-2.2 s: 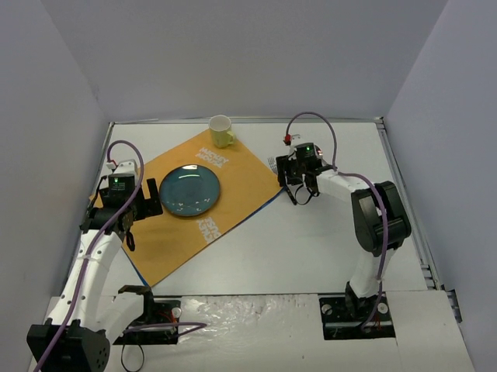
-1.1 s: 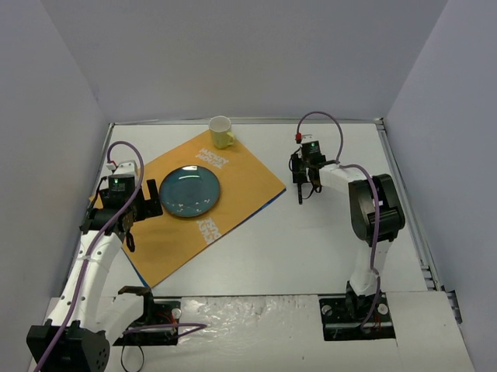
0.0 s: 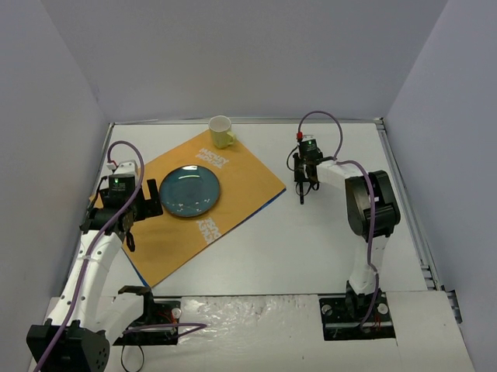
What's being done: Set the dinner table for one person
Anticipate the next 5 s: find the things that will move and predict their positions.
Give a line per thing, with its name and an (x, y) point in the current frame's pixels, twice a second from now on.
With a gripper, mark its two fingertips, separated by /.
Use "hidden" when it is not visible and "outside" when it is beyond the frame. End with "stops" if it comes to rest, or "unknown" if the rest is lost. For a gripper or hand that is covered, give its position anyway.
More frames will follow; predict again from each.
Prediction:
fork with dark handle: (300, 178) (294, 176) (196, 181) (183, 199) (169, 217) (160, 230) (158, 234) stops
robot's left gripper: (128, 212)/(157, 206) (124, 207)/(154, 199) (94, 194)/(129, 183) (93, 210)/(127, 198) (94, 211)/(129, 200) (96, 213)/(131, 202) (96, 214)/(131, 203) (97, 215)/(131, 204) (96, 214)/(131, 203) (98, 210)/(133, 199) (112, 218)/(144, 209)
robot's right gripper: (298, 178)/(301, 178) (292, 175)/(293, 175) (199, 180)/(200, 179) (161, 220)/(162, 219) (156, 230)/(157, 230) (155, 233)/(156, 232) (154, 237)/(156, 237) (153, 239)/(156, 237) (150, 239)/(164, 229) (197, 190)/(215, 181) (302, 153)/(324, 152)

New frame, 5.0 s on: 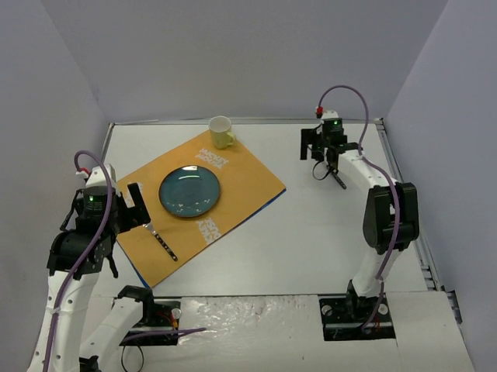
spoon with dark handle: (328, 166) (328, 166) (328, 166) (328, 166) (328, 166) (313, 168) (261, 163) (248, 173) (246, 178) stops
robot's right gripper: (302, 153)/(324, 152) (324, 159)/(345, 159) (319, 168)/(339, 165) (320, 169)/(335, 166) (328, 168)/(329, 168) (312, 171)/(313, 171) (260, 164)/(261, 164) (245, 175)/(246, 174) (245, 183)/(246, 182) stops

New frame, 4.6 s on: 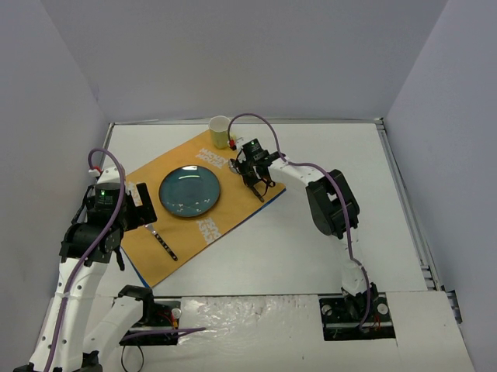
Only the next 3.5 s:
robot's left gripper: (119, 219)/(150, 210) (119, 219)/(150, 210) (118, 219)/(149, 210) (109, 216)/(142, 208) (98, 226)/(133, 218) (86, 251)/(122, 242) (88, 264)/(123, 255) (90, 270)/(124, 261)
robot's right gripper: (246, 183)/(246, 182) (244, 182)/(246, 181) (237, 179)/(253, 170) (281, 121)/(311, 119) (348, 137)/(384, 143) (372, 178)/(408, 185) (373, 187)/(408, 195) (372, 187)/(407, 195)

